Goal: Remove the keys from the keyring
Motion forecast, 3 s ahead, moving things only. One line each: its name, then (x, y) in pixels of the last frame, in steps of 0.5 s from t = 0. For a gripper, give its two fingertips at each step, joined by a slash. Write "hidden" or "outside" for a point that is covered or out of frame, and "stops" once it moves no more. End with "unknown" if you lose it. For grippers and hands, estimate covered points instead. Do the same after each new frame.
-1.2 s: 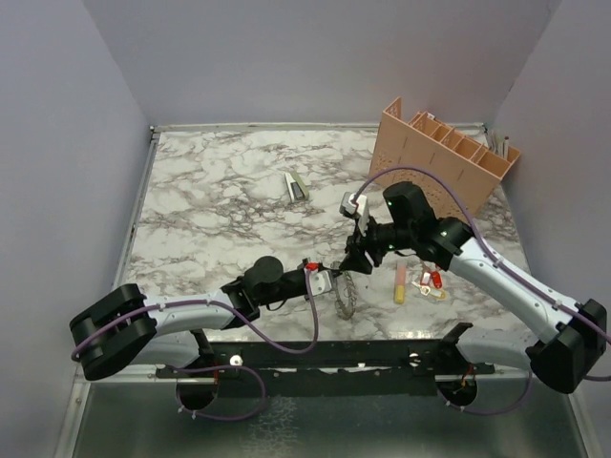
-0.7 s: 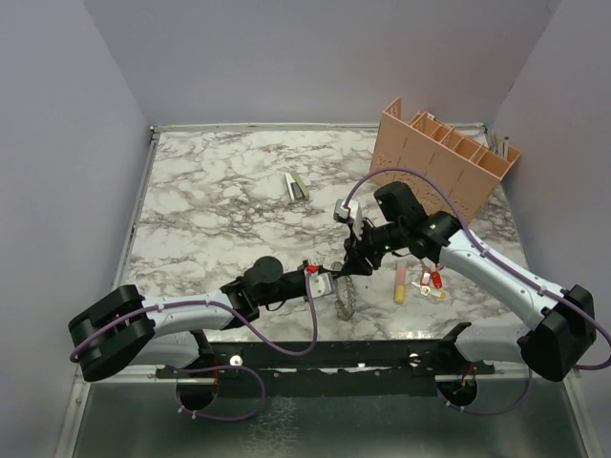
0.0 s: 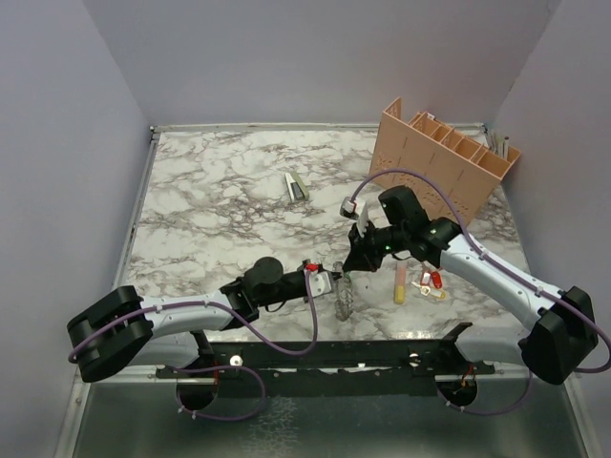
large metal keyring with small loops: (343, 293) (339, 292) (336, 293) (329, 294) (318, 296) (313, 294) (312, 294)
key with green tag: hidden (346, 279) hidden hidden (351, 268) (368, 249) (375, 243)
robot's left gripper: (341, 274)/(341, 274) (339, 274)/(339, 274) (337, 271)/(337, 271) (332, 265)/(337, 273) (327, 259)/(334, 270) (284, 237)/(309, 251) (258, 236)/(291, 242)
robot's right gripper: (344, 268)/(344, 267) (342, 267)/(342, 266) (342, 271)/(342, 271) (347, 263)/(347, 262) (351, 262)/(351, 262) (368, 239)/(369, 239) (364, 224)/(391, 218)

